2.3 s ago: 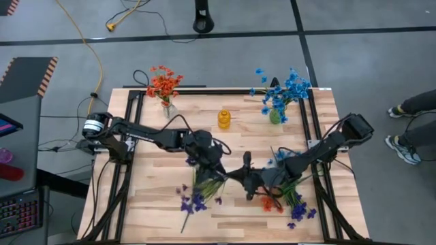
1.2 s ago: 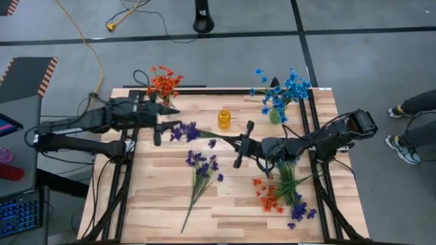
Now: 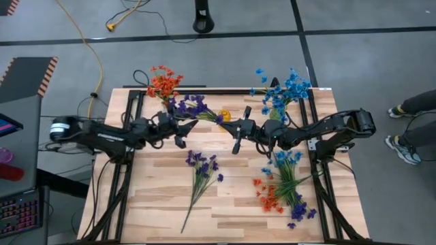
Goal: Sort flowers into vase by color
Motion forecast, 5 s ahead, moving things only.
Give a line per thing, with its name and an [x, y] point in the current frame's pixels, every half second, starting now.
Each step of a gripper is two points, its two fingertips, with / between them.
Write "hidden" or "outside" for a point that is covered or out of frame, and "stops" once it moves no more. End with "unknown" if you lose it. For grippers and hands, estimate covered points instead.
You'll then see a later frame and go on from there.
purple flower bunch: [199, 111] [200, 107] [201, 104] [202, 102] [202, 106] [202, 109] [202, 107] [203, 107] [209, 100] [214, 91] [214, 85]
robot's left gripper: [196, 113]/[198, 120] [218, 115]/[220, 122] [218, 114]/[221, 121] [218, 113]/[220, 119] [217, 112]/[220, 119] [226, 113]/[229, 121] [226, 112]/[228, 116] [227, 114]/[227, 114] [229, 110]/[229, 110] [229, 99]/[229, 99] [227, 94]/[227, 94]
robot's right gripper: [220, 123]/[220, 122] [220, 123]/[220, 122] [222, 119]/[222, 119] [225, 113]/[226, 113] [223, 117]/[224, 116] [223, 119]/[223, 118] [223, 118]/[223, 118] [222, 119]/[224, 116] [231, 121]/[236, 113] [236, 125]/[241, 118] [236, 127]/[240, 120]

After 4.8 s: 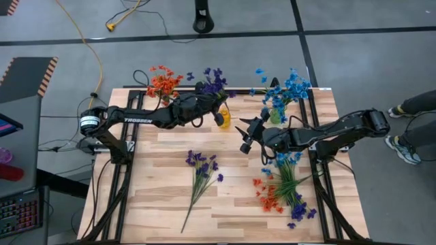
purple flower bunch: [215, 86] [214, 84] [212, 83] [212, 83] [216, 85] [219, 89] [219, 94] [217, 98] [215, 101] stops
robot's left gripper: [228, 96]/[228, 96] [227, 94]/[227, 94] [222, 94]/[223, 94] [222, 96]/[222, 96] [225, 100]/[225, 100] [225, 101]/[227, 104] [217, 98]/[221, 104] [200, 102]/[203, 108] [199, 119]/[201, 127] [196, 124]/[200, 130] [187, 153]/[192, 159]

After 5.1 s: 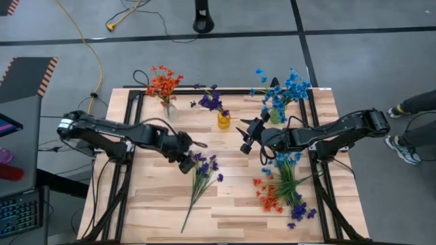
purple flower bunch: [202, 178] [202, 178] [202, 178] [203, 178] [204, 176] [205, 172] [209, 161] [219, 143] [226, 132] [230, 130] [232, 130]
robot's left gripper: [187, 158]/[192, 164] [188, 178]/[193, 184] [193, 185]/[198, 190] [195, 181]/[201, 186] [195, 182]/[201, 186] [198, 183]/[198, 183] [203, 170]/[203, 170] [211, 149]/[211, 149] [221, 141]/[221, 141] [224, 136]/[224, 136] [230, 137]/[230, 137]
robot's right gripper: [236, 127]/[241, 120] [236, 129]/[240, 121] [236, 129]/[240, 121] [236, 129]/[240, 121] [235, 129]/[240, 122] [235, 131]/[239, 124] [236, 135]/[240, 127] [243, 135]/[246, 127] [242, 153]/[244, 144] [243, 164]/[244, 155] [233, 155]/[235, 147]

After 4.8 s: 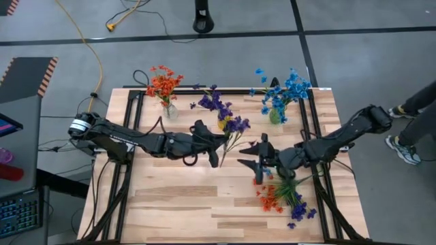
purple flower bunch: [213, 103] [213, 103] [213, 103] [213, 103] [213, 103] [213, 103] [214, 101] [216, 94] stops
purple flower bunch: [232, 129] [234, 130] [234, 130] [234, 128] [238, 118] [241, 104] [242, 91] [235, 92] stops
robot's left gripper: [228, 136]/[228, 136] [231, 138]/[231, 138] [231, 138]/[231, 138] [231, 137]/[232, 139] [216, 127]/[218, 134] [195, 125]/[196, 128] [192, 130]/[192, 130] stops
robot's right gripper: [238, 159]/[240, 151] [230, 150]/[232, 142] [226, 147]/[228, 140] [226, 143]/[227, 142] [228, 135]/[229, 134] [229, 117]/[230, 116] [231, 102]/[231, 102] [225, 100]/[226, 99] stops

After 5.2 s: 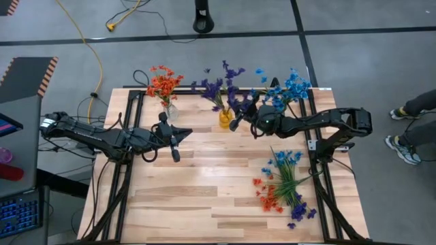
purple flower bunch: [234, 89] [234, 91] [228, 95] stops
robot's left gripper: [192, 130]/[192, 131] [192, 130]/[192, 131] [192, 130]/[192, 131] [192, 131]/[192, 131] [192, 131]/[192, 131] [192, 132]/[192, 132] [199, 140]/[199, 140] [205, 141]/[205, 141] stops
robot's right gripper: [228, 102]/[228, 101] [227, 103]/[229, 101] [226, 108]/[231, 102] [227, 111]/[234, 104] [233, 116]/[240, 107] [240, 141]/[246, 133] [266, 174]/[272, 164] [286, 188]/[288, 177] [296, 188]/[297, 177] [300, 185]/[300, 174] [299, 184]/[299, 177]

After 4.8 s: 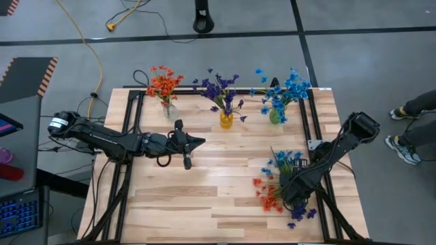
orange flower bunch: [277, 192] [275, 179] [267, 181] [248, 158] [228, 136] [221, 131] [218, 130] [216, 129] [217, 127] [218, 124] [211, 114]
robot's left gripper: [205, 140]/[205, 141] [205, 140]/[205, 141] [206, 138]/[207, 140] [200, 134]/[202, 144] [195, 136]/[197, 146] [205, 137]/[207, 148] [213, 134]/[215, 144] [216, 130]/[219, 141] [218, 130]/[219, 138] [218, 132]/[218, 133] [215, 126]/[215, 126]
robot's right gripper: [299, 186]/[299, 176] [300, 183]/[300, 181] [294, 186]/[294, 185] [264, 171]/[264, 171] [232, 146]/[233, 146] [219, 136]/[219, 135] [215, 139]/[215, 138] [215, 138]/[215, 137] [215, 137]/[215, 136] [215, 136]/[215, 135] [214, 137]/[216, 130]

